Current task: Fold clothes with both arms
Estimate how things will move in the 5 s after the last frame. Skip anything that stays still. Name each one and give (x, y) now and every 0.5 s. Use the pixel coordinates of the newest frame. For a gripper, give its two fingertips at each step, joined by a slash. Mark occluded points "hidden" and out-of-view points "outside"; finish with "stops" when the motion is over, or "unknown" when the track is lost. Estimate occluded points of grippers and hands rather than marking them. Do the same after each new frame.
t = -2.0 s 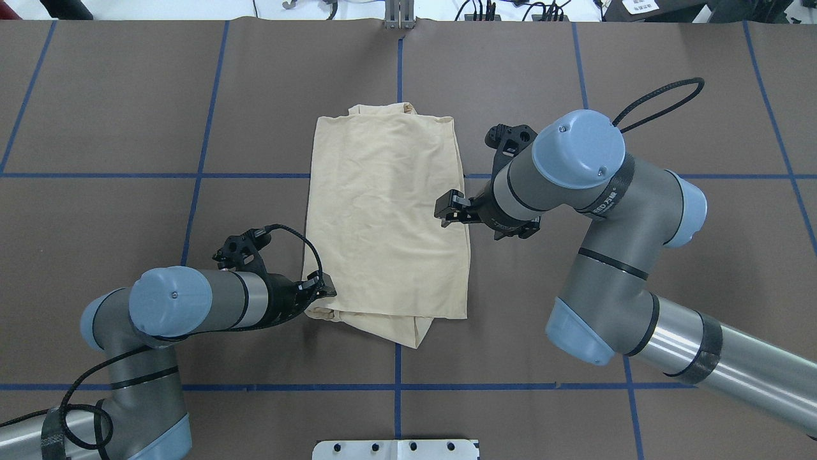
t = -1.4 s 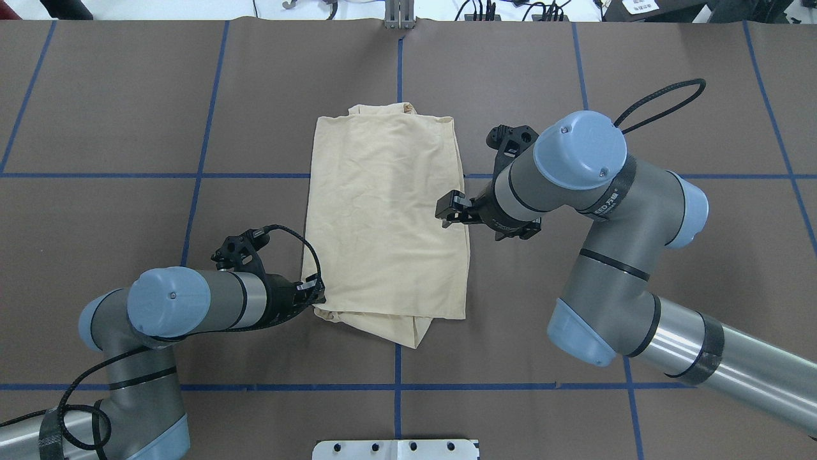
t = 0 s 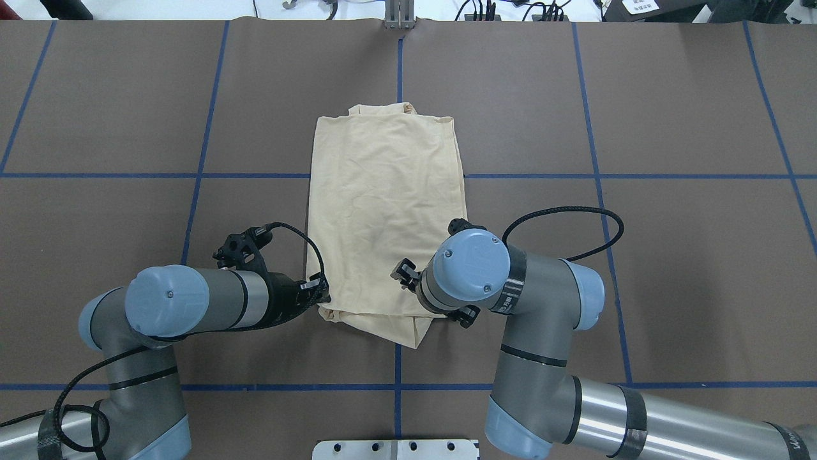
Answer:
robot's right gripper: (408, 286)/(448, 313) (413, 293)/(453, 320) (411, 307)/(452, 333) (410, 311)/(447, 335) (412, 314)/(435, 329) (413, 313)/(431, 325) (409, 307)/(440, 328) (408, 300)/(444, 324) stops

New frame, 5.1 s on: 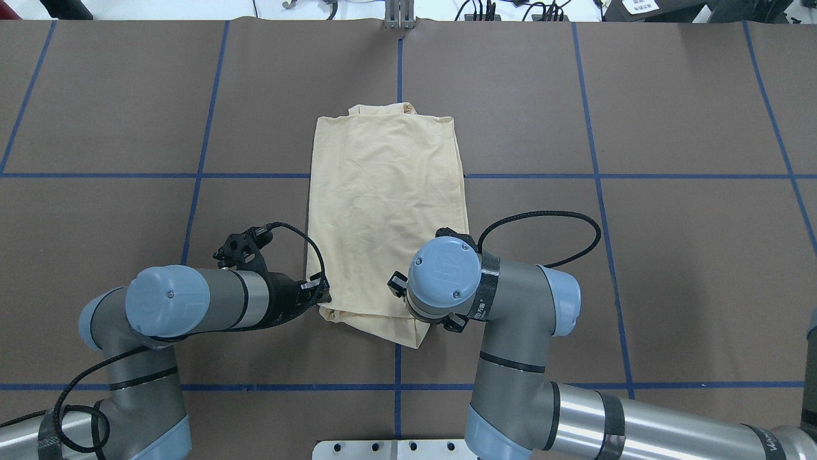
cream shirt: (388, 221) (388, 221) (389, 222) (392, 229) (390, 251) (386, 258) (385, 249) (383, 239) (380, 225) (377, 212) (372, 204)
robot's left gripper: (327, 296)/(328, 295) (327, 296)/(328, 295) (328, 296)/(329, 295) (331, 299)/(332, 298) (346, 345)/(347, 345) (351, 373)/(352, 373) (351, 372)/(353, 372) (343, 321)/(344, 320) (318, 232)/(320, 231) (309, 179)/(310, 179) (299, 167)/(300, 167)
robot's right gripper: (409, 301)/(438, 319) (417, 309)/(420, 310) (420, 309)/(422, 311) (430, 316)/(432, 318) (433, 337)/(435, 338) (432, 343)/(434, 344) (434, 305)/(437, 307) (437, 255)/(439, 256) (418, 208)/(421, 209) (400, 158)/(402, 160) (397, 140)/(399, 141)

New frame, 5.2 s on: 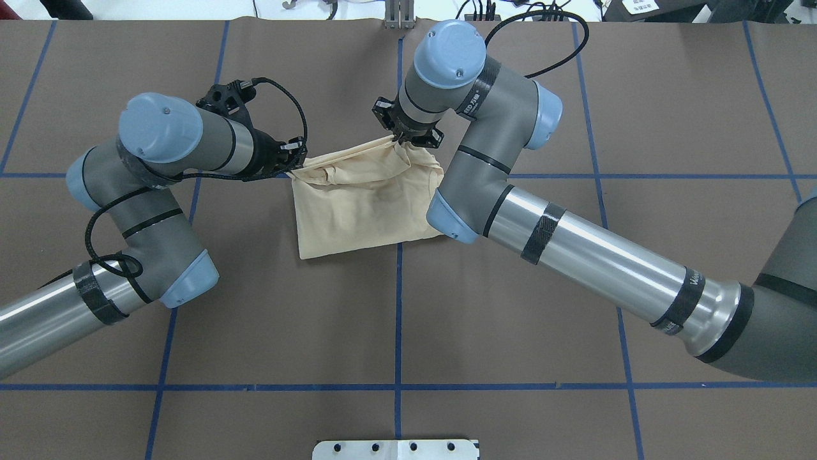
robot's left gripper: (299, 167)/(300, 167) (304, 165)/(305, 164) (298, 165)/(308, 160) (244, 146)/(283, 127) (195, 139)/(236, 124) (166, 135)/(208, 122) (164, 136)/(205, 123) (161, 135)/(203, 122) (156, 129)/(197, 116) (141, 118)/(183, 105) (103, 108)/(147, 100)
robot's right gripper: (397, 139)/(399, 140) (390, 138)/(392, 139) (386, 135)/(397, 142) (377, 112)/(416, 134) (342, 159)/(388, 169) (344, 196)/(389, 190) (341, 192)/(384, 183) (334, 159)/(377, 151) (332, 133)/(376, 125) (341, 116)/(387, 111) (400, 101)/(448, 100)

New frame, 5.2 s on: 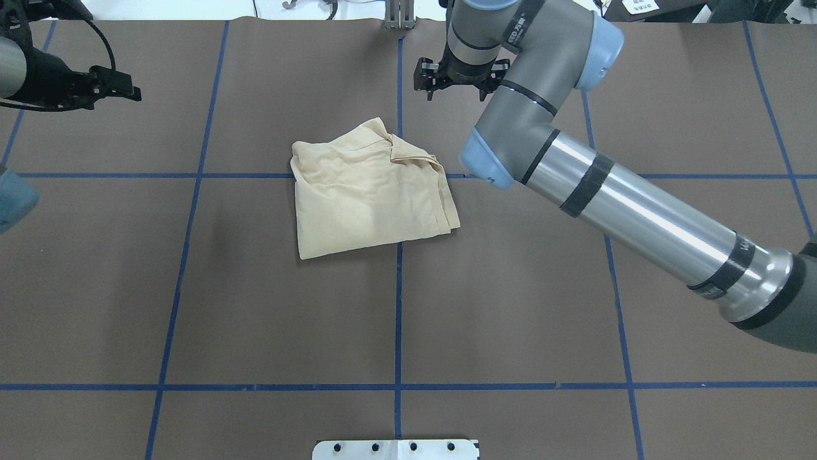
robot's left gripper: (94, 102)/(138, 95) (48, 91)/(95, 91) (29, 104)/(75, 105) outside/(43, 116) outside outside outside outside outside stops
robot's right gripper: (433, 97)/(480, 97) (524, 96)/(572, 95) (607, 111)/(654, 111) (692, 100)/(741, 101) (797, 118)/outside outside outside outside outside outside outside

